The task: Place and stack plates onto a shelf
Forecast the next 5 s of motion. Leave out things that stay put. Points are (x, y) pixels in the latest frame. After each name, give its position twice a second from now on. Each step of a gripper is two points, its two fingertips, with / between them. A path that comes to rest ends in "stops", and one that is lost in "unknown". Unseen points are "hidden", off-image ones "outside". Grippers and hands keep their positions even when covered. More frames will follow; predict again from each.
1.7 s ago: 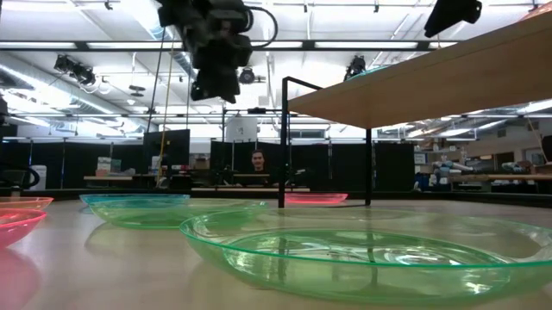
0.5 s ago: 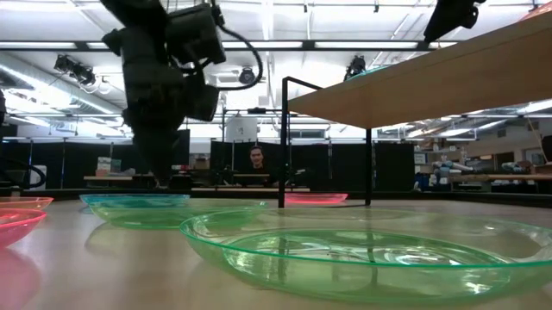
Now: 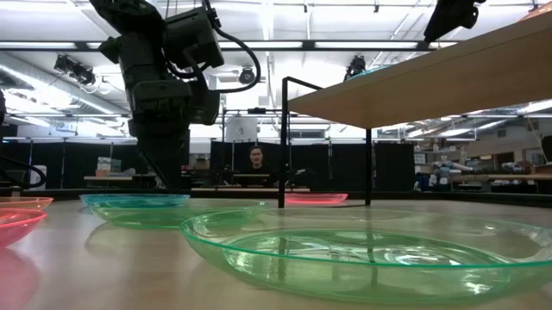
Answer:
green translucent plate: (178, 213) (178, 213) (177, 213) (179, 198) (195, 143) (226, 41) hidden (367, 6) (392, 51) (400, 64) (401, 66)
robot's left gripper: (176, 191)/(178, 188) (176, 211)/(179, 208) (177, 209)/(177, 209) (178, 195)/(178, 195) (195, 136)/(196, 135) (235, 44)/(235, 43) outside (333, 21)/(333, 20) (351, 71)/(351, 70) (350, 75)/(350, 75) (348, 79)/(351, 75)
robot's right gripper: (429, 39)/(429, 45) (429, 40)/(429, 45) (430, 40)/(430, 46) (443, 52)/(442, 57) (459, 61)/(457, 67) (463, 84)/(461, 89) (459, 83)/(457, 89) stops

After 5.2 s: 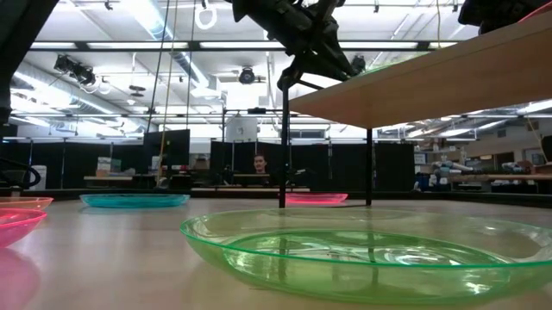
robot's left gripper: (347, 80)/(351, 74) (345, 82)/(353, 72) (342, 75)/(349, 66) (295, 46)/(299, 36) (256, 12)/outside outside outside (49, 37)/(24, 21) outside (18, 187)/outside outside

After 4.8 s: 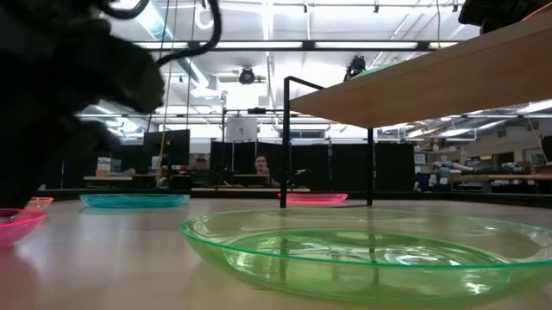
pink translucent plate: (12, 227) (17, 219) (21, 217) (26, 213) (61, 111) (140, 23) (258, 9) (291, 23) (287, 45) (291, 39) (294, 37)
robot's left gripper: outside outside outside outside (69, 120)/(68, 120) (175, 68)/(175, 67) (248, 39)/(248, 39) (266, 43)/(266, 43) (253, 59)/(253, 59) (257, 46)/(257, 45) (259, 43)/(259, 43)
robot's right gripper: (460, 81)/(457, 87) (460, 81)/(457, 87) (460, 81)/(457, 87) (460, 81)/(457, 87) (459, 80)/(456, 86) (440, 59)/(438, 67) (409, 18)/(408, 29) outside/(371, 7) (343, 5)/(345, 14) (323, 25)/(327, 30) (327, 31)/(330, 34)

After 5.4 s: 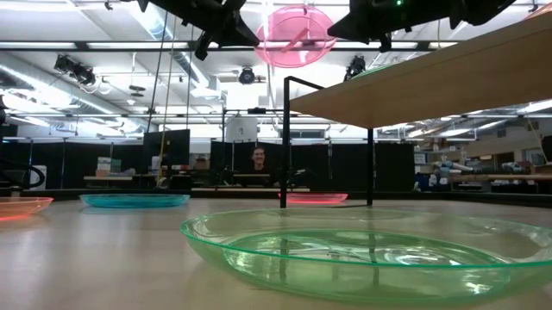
pink translucent plate: (296, 36) (297, 38) (304, 33) (347, 23) (400, 12) (452, 1) (482, 2) (491, 2) hidden (530, 10) (531, 12)
robot's left gripper: (259, 43)/(259, 43) (261, 43)/(262, 41) (258, 51)/(265, 42) (255, 58)/(263, 48) (255, 58)/(263, 48) (251, 66)/(259, 58) stops
robot's right gripper: (329, 34)/(329, 34) (330, 34)/(330, 35) (336, 34)/(336, 34) (360, 13)/(360, 13) outside outside outside/(543, 1) outside outside outside outside

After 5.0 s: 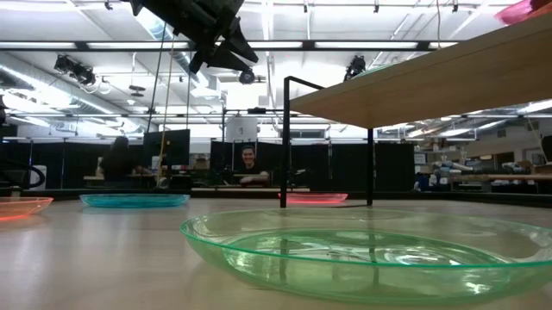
robot's left gripper: (249, 69)/(258, 60) (249, 69)/(258, 60) (249, 69)/(258, 60) (250, 69)/(258, 61) (233, 89)/(237, 78) (183, 108)/(181, 100) (163, 141)/(156, 139) (155, 176)/(149, 181) (133, 199)/(129, 207) (133, 202)/(129, 207) (136, 204)/(136, 204)

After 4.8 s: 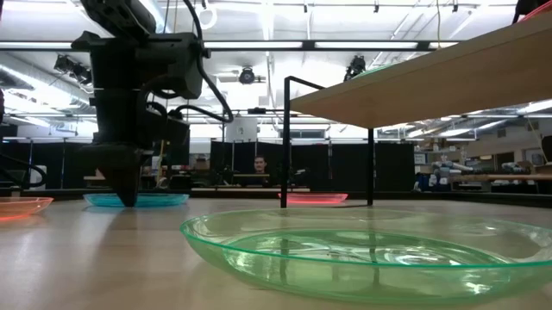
blue translucent plate: (136, 200) (142, 193) (157, 171) (189, 124) (233, 83) (293, 45) (354, 12) (408, 39) (408, 50) (409, 61) (407, 66)
robot's left gripper: (133, 203)/(131, 205) (135, 202)/(135, 203) (146, 165)/(146, 165) (179, 111)/(179, 111) (223, 59)/(223, 58) (279, 24)/(279, 24) (326, 4)/(326, 4) (361, 51)/(361, 51) (368, 62)/(368, 63) (369, 61)/(367, 64) (371, 59)/(366, 66)

